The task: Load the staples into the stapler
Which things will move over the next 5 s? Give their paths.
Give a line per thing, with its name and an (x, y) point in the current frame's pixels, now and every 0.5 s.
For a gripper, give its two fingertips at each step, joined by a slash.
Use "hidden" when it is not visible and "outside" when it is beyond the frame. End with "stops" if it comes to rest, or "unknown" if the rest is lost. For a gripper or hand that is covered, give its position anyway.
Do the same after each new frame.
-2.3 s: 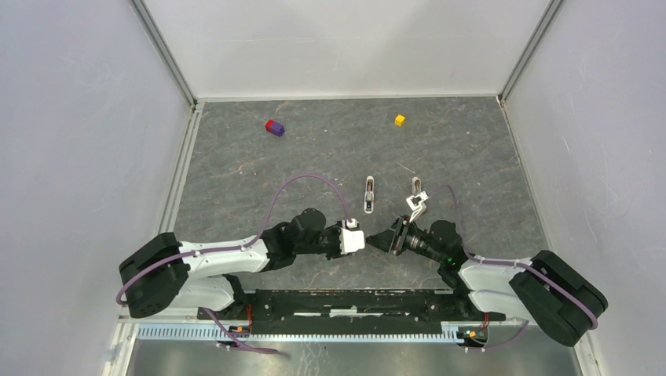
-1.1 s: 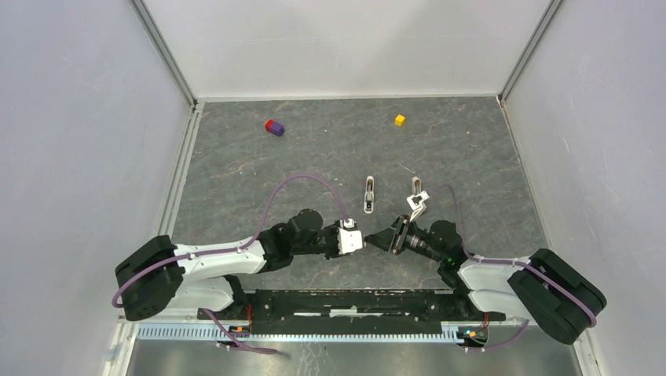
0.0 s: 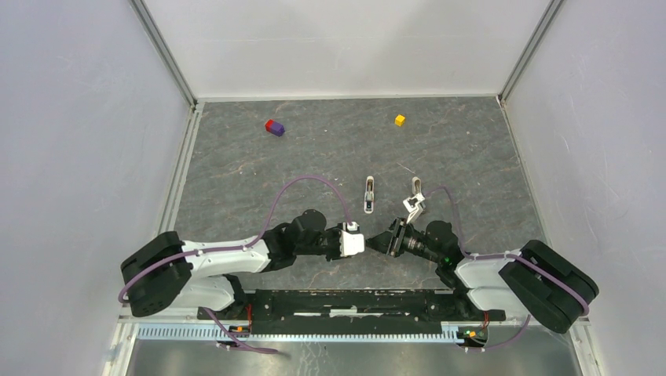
robot's left gripper: (359, 239)/(360, 250) (359, 239)/(360, 249) (359, 239)/(359, 249) (360, 238)/(361, 248) (361, 238)/(361, 248) (356, 233)/(357, 253) (346, 234)/(347, 258) (342, 229)/(343, 253) stops

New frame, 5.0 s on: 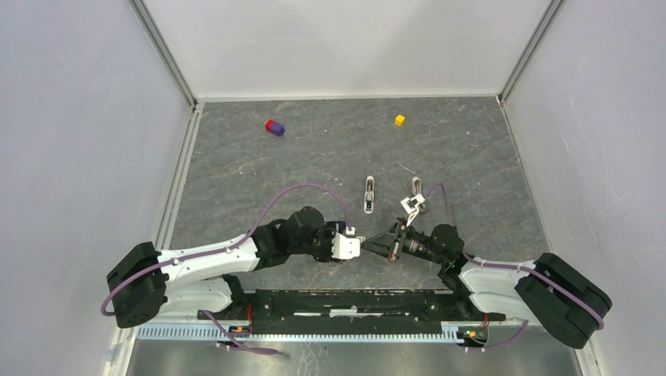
robot's right gripper: (360, 245)/(360, 245) (360, 243)/(360, 243) (360, 244)/(360, 244) (360, 244)/(360, 244) (363, 239)/(363, 239) (377, 236)/(377, 236) (366, 247)/(373, 244) (358, 252)/(366, 249) (355, 248)/(359, 247) (358, 246)/(359, 246) (364, 242)/(365, 242)

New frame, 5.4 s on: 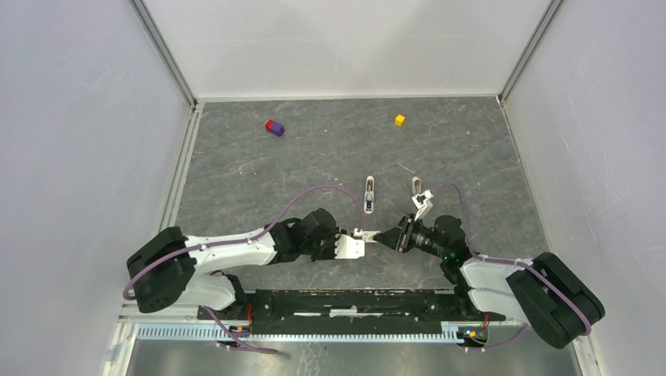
robot's left gripper: (335, 243)/(335, 251) (336, 245)/(337, 254) (334, 225)/(340, 249) (298, 184)/(320, 208) (256, 182)/(287, 197) (247, 182)/(279, 194) stops
robot's right gripper: (374, 237)/(375, 236) (380, 247)/(387, 245) (385, 245)/(396, 243) (374, 237)/(384, 235) (344, 240)/(354, 237) (345, 243)/(352, 240) stops

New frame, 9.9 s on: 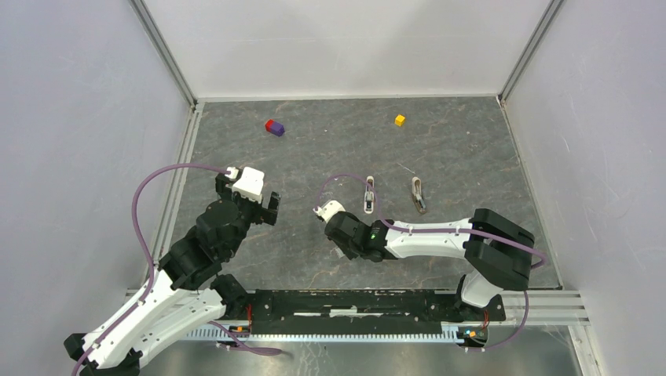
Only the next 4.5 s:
small silver staple strip: hidden hidden (349, 220) (354, 222) (358, 221) (359, 218) (359, 220) hidden hidden (360, 265)
robot's left gripper: (243, 181)/(276, 192) (256, 183)/(287, 197) (304, 199)/(322, 210) (330, 195)/(336, 203) (344, 201)/(346, 207) (356, 211)/(357, 217) (358, 212)/(359, 216) (360, 210)/(360, 216) (353, 209)/(358, 215) (293, 189)/(315, 191)
robot's right gripper: (347, 243)/(347, 243) (345, 235)/(345, 235) (351, 222)/(351, 222) (355, 221)/(355, 221) (360, 218)/(360, 218) (359, 215)/(359, 215) (359, 216)/(359, 216) (358, 217)/(358, 217) (357, 218)/(357, 218) (357, 242)/(361, 239)

